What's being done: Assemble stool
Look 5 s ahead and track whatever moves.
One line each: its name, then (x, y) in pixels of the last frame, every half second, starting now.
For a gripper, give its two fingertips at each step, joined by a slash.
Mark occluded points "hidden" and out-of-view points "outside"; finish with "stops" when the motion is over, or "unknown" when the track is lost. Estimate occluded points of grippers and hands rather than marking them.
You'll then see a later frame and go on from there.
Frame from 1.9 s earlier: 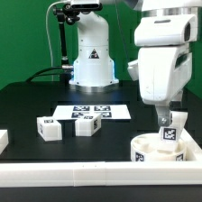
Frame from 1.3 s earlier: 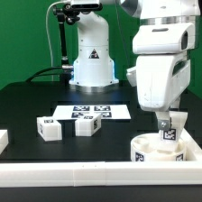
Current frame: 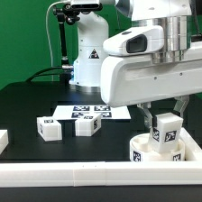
white stool leg: (166, 134) (168, 135) (172, 136) (174, 136) stops
round white stool seat: (157, 150) (159, 150) (160, 152) stops
gripper: (155, 126)/(173, 123) (156, 127)/(177, 125) (163, 126)/(184, 126) (166, 125)/(184, 127) (172, 124)/(183, 128) (175, 124)/(183, 128) (171, 113)/(190, 119) (168, 110)/(196, 112) (162, 110)/outside (160, 112)/(200, 107) (163, 111)/(198, 104)

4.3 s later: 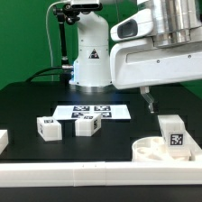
gripper: (161, 112)/outside (164, 110)/(200, 104) (165, 113)/(194, 105) (173, 114)/(182, 105) (177, 120)/(172, 110) (181, 130)/(174, 118) (177, 129)/(174, 121) (173, 128)/(175, 122) (167, 127)/(178, 123) (167, 127)/(184, 124) (166, 125)/(187, 125)

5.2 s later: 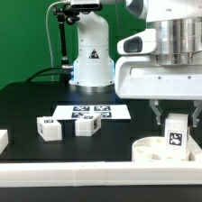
white stool leg: (177, 137) (179, 137) (181, 137) (184, 138) (187, 138) (186, 138) (184, 137) stops
gripper: (167, 125)/(188, 125) (171, 124)/(190, 126) (174, 123)/(190, 127) (179, 123)/(189, 128) (188, 122)/(189, 129) (196, 120)/(190, 131) (198, 110)/(199, 122) (196, 98)/outside (184, 96)/outside (152, 94)/(181, 95) (142, 98)/(172, 98)

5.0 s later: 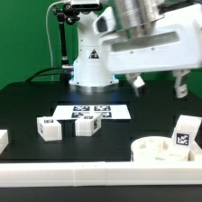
gripper: (142, 98)/(172, 98) (82, 106)/(108, 106) (82, 107)/(108, 107) (62, 110)/(92, 111) (64, 109)/(93, 111) (66, 110)/(93, 112) (70, 117)/(99, 117) (70, 115)/(98, 115) (70, 119)/(97, 120) (73, 123)/(99, 125) (80, 124)/(97, 125)

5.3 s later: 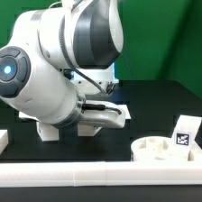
white stool leg: (90, 124) (98, 114) (106, 109) (115, 104) (124, 95) (128, 98) (131, 105) (135, 109) (138, 112) (140, 116) (143, 122)
gripper: (82, 124)/(95, 125) (87, 115)/(101, 116) (103, 101)/(119, 100) (105, 103)/(121, 103) (118, 85)/(136, 84) (120, 90)/(138, 88) (119, 93)/(138, 91) (129, 99)/(149, 97) (123, 103)/(143, 101) (131, 106)/(150, 104) (132, 111)/(152, 109)

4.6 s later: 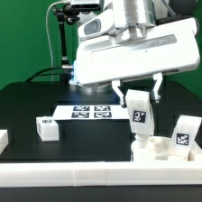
white stool leg: (140, 116) (144, 123) (147, 125) (146, 128) (144, 129) (141, 131) (139, 133) stops
gripper: (130, 106)/(150, 104) (133, 113)/(153, 110) (137, 116)/(157, 113) (136, 118)/(156, 116) (135, 122)/(154, 120) (132, 122)/(151, 120) (125, 124)/(160, 120) (122, 110)/(161, 105) (118, 98)/(159, 92) (117, 103)/(157, 97) (115, 102)/(154, 96)

